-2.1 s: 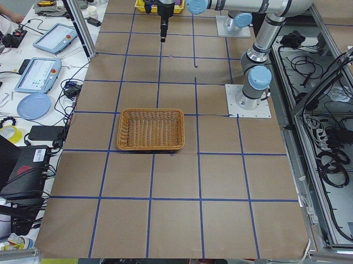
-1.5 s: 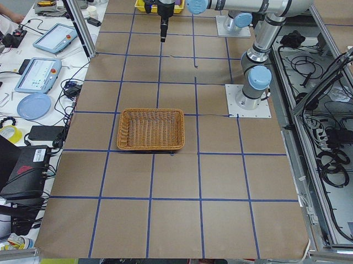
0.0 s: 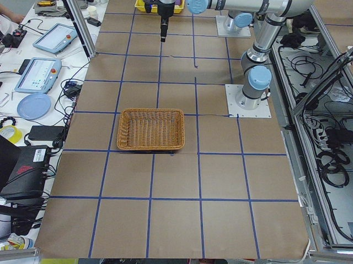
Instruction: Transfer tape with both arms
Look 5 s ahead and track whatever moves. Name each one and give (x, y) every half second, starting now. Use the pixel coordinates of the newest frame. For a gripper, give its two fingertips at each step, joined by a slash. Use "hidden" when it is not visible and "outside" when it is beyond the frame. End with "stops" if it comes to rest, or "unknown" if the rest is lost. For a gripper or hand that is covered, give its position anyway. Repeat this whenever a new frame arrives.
robot's right gripper: outside outside outside outside outside outside outside outside outside (149, 3)/(147, 2) (156, 30)/(155, 29)

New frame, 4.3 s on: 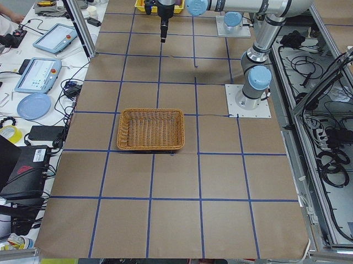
yellow tape roll: hidden (154, 23) (163, 42) (169, 53) (169, 53) (169, 53) (169, 53) (169, 53) (169, 53) (165, 53) (160, 65)
robot's left gripper: (163, 43)/(164, 32) (163, 43)/(164, 32) (163, 43)/(164, 32) (163, 43)/(164, 32) (162, 46)/(162, 35) (157, 50)/(157, 40) (164, 52)/(163, 43) (168, 57)/(168, 49) (169, 59)/(169, 53) (166, 55)/(166, 53) (158, 67)/(158, 65)
robot's right gripper: outside (153, 21)/(152, 20) (165, 45)/(165, 43) (169, 49)/(168, 45) (161, 34)/(160, 27) (156, 8)/(156, 1) outside outside stops

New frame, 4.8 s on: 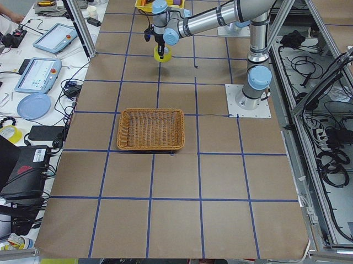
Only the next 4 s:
yellow tape roll: (163, 53) (158, 78) (153, 104) (150, 120) (149, 127) stops
robot's left gripper: (161, 60)/(162, 58) (154, 80)/(155, 78) (153, 116)/(154, 113) (143, 132)/(145, 129) (145, 135)/(147, 130) (132, 111)/(140, 98) (137, 60)/(145, 49) (162, 44)/(166, 33) (168, 41)/(169, 30)

